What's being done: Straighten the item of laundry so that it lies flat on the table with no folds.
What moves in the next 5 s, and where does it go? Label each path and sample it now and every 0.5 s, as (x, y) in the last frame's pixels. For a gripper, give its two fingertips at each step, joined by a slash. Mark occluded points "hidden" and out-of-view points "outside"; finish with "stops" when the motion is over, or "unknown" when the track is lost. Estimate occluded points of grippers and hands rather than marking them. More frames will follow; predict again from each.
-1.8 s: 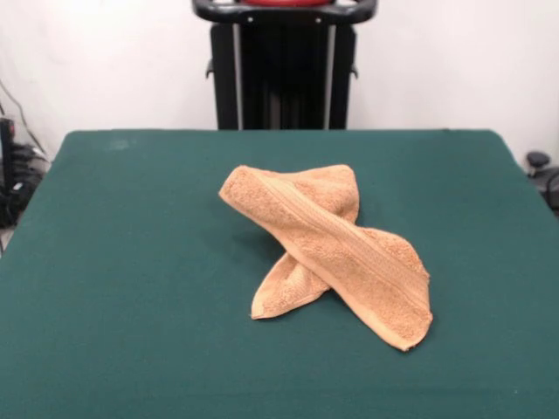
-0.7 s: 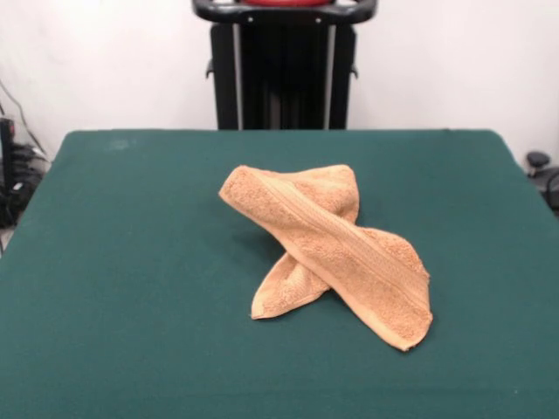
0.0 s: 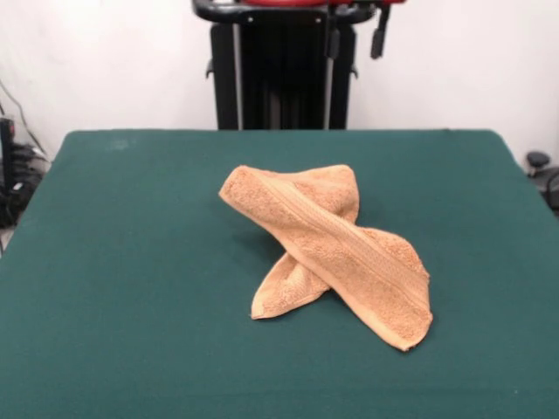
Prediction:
gripper: (371, 59)/(338, 59) (384, 78)/(351, 78) (408, 79)/(375, 80) (403, 73)/(369, 73) (369, 55)/(334, 54) (344, 47)/(307, 44) (325, 52)/(289, 49) (306, 52)/(271, 48) (267, 51)/(233, 46) (250, 58)/(216, 53) (258, 101)/(226, 96)

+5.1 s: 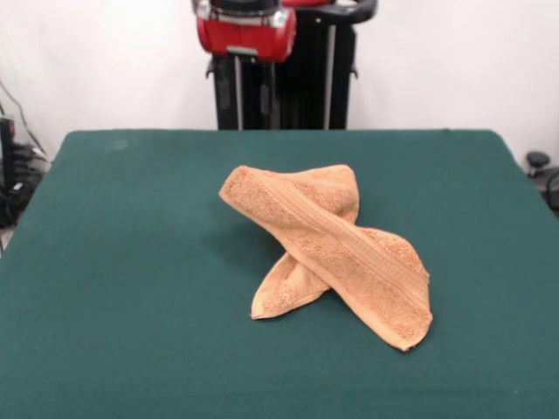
orange towel: (330, 250) (330, 250) (330, 250) (330, 250) (330, 250) (330, 250) (330, 250) (330, 250) (329, 250) (331, 251) (342, 254)
gripper: (262, 111)/(230, 107) (270, 126)/(239, 122) (268, 121)/(236, 117) (281, 131)/(250, 127) (285, 156)/(255, 152) (288, 159)/(259, 155) (288, 157)/(259, 153) (273, 165)/(245, 160) (243, 185)/(216, 182) (235, 203)/(210, 202) (271, 205)/(245, 207)

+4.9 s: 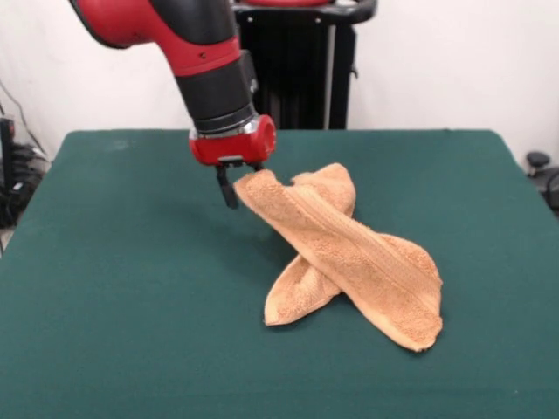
gripper: (262, 205)/(236, 206) (290, 207)/(264, 211) (303, 205)/(276, 211) (306, 204)/(279, 210) (296, 194)/(268, 201) (283, 181)/(253, 188) (295, 172)/(265, 181) (304, 145)/(275, 156) (303, 131)/(274, 144) (305, 124)/(276, 138) (290, 116)/(261, 129)

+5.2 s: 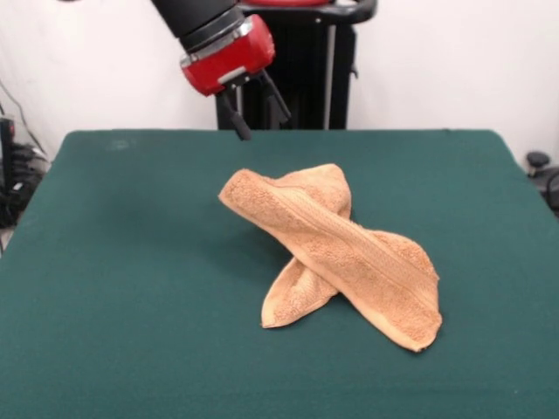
orange towel: (336, 254) (336, 254) (336, 254) (336, 254) (336, 254) (335, 253) (330, 250) (316, 250) (284, 237) (270, 228) (268, 226)
gripper: (284, 119)/(256, 133) (275, 152)/(251, 167) (296, 175)/(275, 190) (304, 172)/(283, 188) (296, 166)/(274, 183) (258, 168)/(247, 176) (250, 162)/(250, 162) (243, 149)/(243, 149) (218, 124)/(218, 124) (215, 111)/(215, 111) (213, 111)/(213, 111)

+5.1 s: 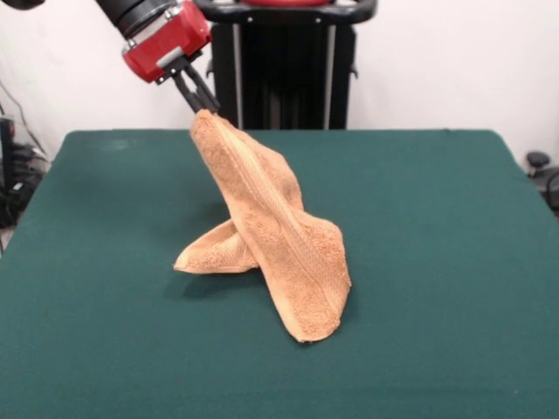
gripper: (213, 111)/(213, 111) (216, 111)/(216, 111) (220, 111)/(220, 111) (220, 111)/(220, 111) (220, 111)/(220, 111) (231, 114)/(231, 114) (243, 117)/(243, 117) (245, 118)/(245, 118) (243, 119)/(243, 119) (241, 119)/(241, 119) (235, 115)/(235, 115)

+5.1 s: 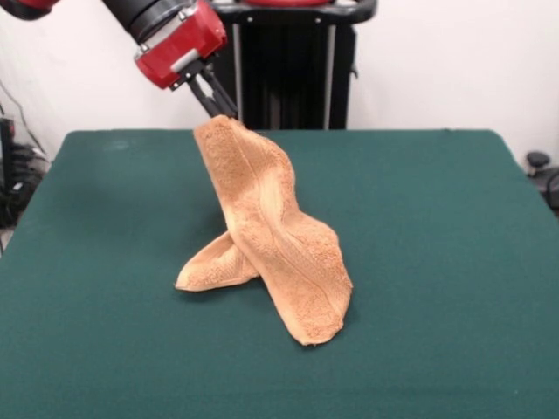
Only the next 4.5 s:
orange towel: (269, 230) (266, 233) (268, 235) (268, 238) (268, 244) (269, 248) stops
gripper: (231, 114)/(231, 114) (229, 120)/(229, 120) (236, 121)/(236, 121) (243, 128)/(243, 128) (241, 143)/(241, 143) (250, 150)/(250, 150) (251, 151)/(251, 151) stops

